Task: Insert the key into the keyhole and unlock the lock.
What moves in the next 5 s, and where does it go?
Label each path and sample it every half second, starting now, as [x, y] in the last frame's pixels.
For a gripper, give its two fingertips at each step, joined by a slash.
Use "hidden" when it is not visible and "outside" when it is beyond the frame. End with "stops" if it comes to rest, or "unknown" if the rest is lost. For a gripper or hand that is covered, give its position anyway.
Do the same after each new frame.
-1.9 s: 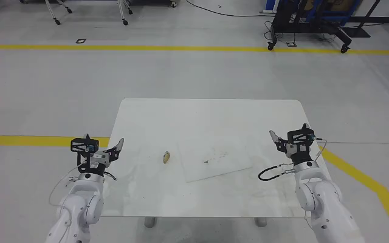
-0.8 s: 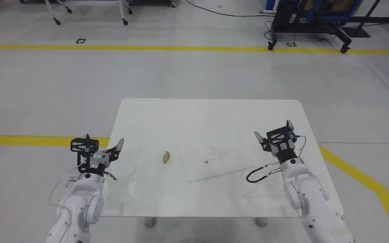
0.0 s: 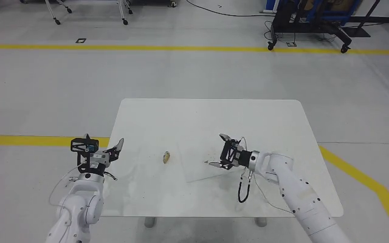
small silver key: [206, 162] [206, 162] [206, 162] [207, 160] [214, 148] [215, 146] [215, 147] [213, 148] [213, 149] [216, 148] [220, 145]
white sheet of paper: [214, 156] [214, 156] [214, 156] [215, 155] [220, 147] stops
robot's left gripper: [88, 136]/[127, 140] [88, 136]/[127, 140] [88, 136]/[127, 140] [88, 136]/[127, 140] [88, 136]/[127, 140] [88, 136]/[127, 140] [130, 134]/[159, 153] [159, 122]/[183, 149] [182, 126]/[198, 155] [189, 127]/[201, 156] [193, 127]/[204, 156]
robot's right gripper: [210, 166]/[221, 134] [206, 174]/[207, 148] [207, 170]/[206, 154] [206, 162]/[205, 160] [212, 149]/[212, 149] [213, 147]/[213, 147] [213, 147]/[213, 147] [211, 149]/[211, 149] [211, 150]/[211, 149] [214, 149]/[214, 149] [215, 147]/[215, 147]

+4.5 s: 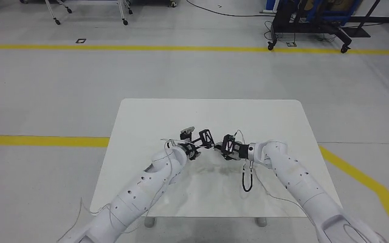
small silver key: [216, 148] [220, 145] [225, 142] [228, 137] [230, 130] [225, 127] [219, 124] [213, 123] [210, 123] [208, 123] [206, 123]
robot's left gripper: [189, 127]/[201, 156] [193, 127]/[204, 156] [189, 116]/[205, 143] [175, 106]/[199, 131] [164, 105]/[191, 127] [176, 105]/[189, 125] [184, 107]/[192, 125] [197, 116]/[193, 126] [205, 122]/[206, 127] stops
robot's right gripper: [214, 149]/[214, 149] [215, 147]/[215, 147] [228, 140]/[228, 140] [231, 130]/[231, 130] [231, 129]/[231, 129] [225, 125]/[226, 125] [224, 124]/[224, 123] [216, 115]/[216, 115] [213, 120]/[213, 120] [209, 121]/[209, 121] [208, 121]/[208, 121]

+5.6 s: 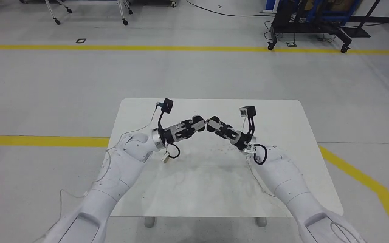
small silver key: [206, 123] [204, 123] [204, 125] [204, 128] [205, 131] [206, 134] [208, 136] [215, 133] [223, 130] [229, 128] [229, 128]
robot's left gripper: [205, 122]/[206, 123] [204, 122]/[204, 122] [203, 124]/[203, 124] [202, 122]/[203, 122] [206, 131]/[206, 131] [207, 135]/[207, 135] [208, 135]/[208, 135] [209, 136]/[209, 136] [192, 118]/[198, 131] [176, 110]/[185, 123] [158, 104]/[170, 123]
robot's right gripper: [208, 121]/[208, 121] [208, 123]/[207, 123] [214, 128]/[212, 124] [217, 131]/[214, 125] [216, 139]/[217, 129] [209, 139]/[209, 134] [209, 138]/[209, 136] [209, 138]/[209, 138] [221, 132]/[221, 132] [231, 130]/[231, 129] [231, 130]/[231, 130]

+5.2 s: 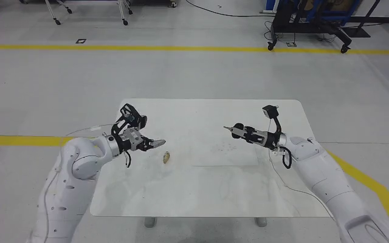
brass padlock: [167, 157] [167, 157] [167, 157] [170, 156] [171, 156] [171, 154] [171, 154] [171, 153] [173, 149] [175, 144] [179, 138]
robot's left gripper: [147, 119]/[166, 145] [159, 147]/[171, 164] [166, 156]/[171, 163] [169, 157]/[170, 157] [170, 152]/[174, 158] [173, 154]/[173, 154] [173, 154]/[173, 155] [172, 153]/[173, 155] [172, 154]/[173, 156] [174, 143]/[174, 144] [179, 139]/[179, 139]

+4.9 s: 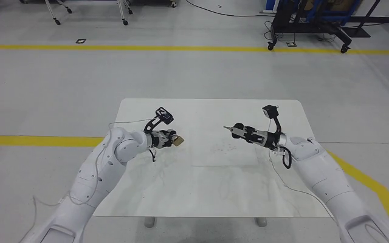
small silver key: [229, 128] [226, 117] [224, 111] [218, 100] [209, 103] [211, 104] [216, 104] [219, 112] [219, 115] [216, 125] [215, 122]
brass padlock: [177, 140] [186, 132] [190, 129] [200, 125] [203, 125] [201, 124] [202, 121] [207, 113] [207, 114] [208, 117] [208, 117]
robot's left gripper: [177, 138]/[177, 138] [184, 127]/[184, 127] [187, 126]/[187, 126] [203, 125]/[203, 125] [205, 122]/[205, 122] [205, 115]/[205, 115] [206, 117]/[206, 117] [208, 109]/[208, 108] [209, 110]/[209, 109] stops
robot's right gripper: [231, 130]/[231, 130] [229, 118]/[229, 118] [225, 112]/[225, 112] [220, 100]/[220, 100] [209, 106]/[209, 106] [218, 104]/[218, 104] [219, 103]/[219, 103] [222, 112]/[222, 112] [220, 114]/[220, 114] [218, 125]/[218, 125] [217, 121]/[217, 122]

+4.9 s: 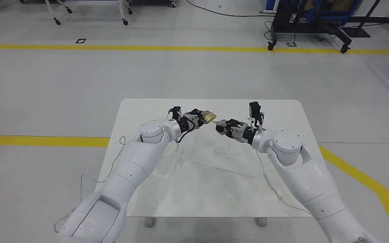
small silver key: [215, 123] [216, 122] [211, 123] [216, 119] [221, 115] [226, 111] [226, 103] [220, 109] [217, 114] [216, 118] [213, 120]
robot's right gripper: [216, 123]/[216, 123] [217, 120]/[217, 120] [212, 122]/[212, 122] [221, 116]/[221, 117] [224, 114]/[224, 114] [228, 111]/[228, 111] [229, 103]/[229, 104] [222, 109]/[222, 109] [220, 117]/[220, 117] [217, 118]/[217, 118] [214, 120]/[214, 121]

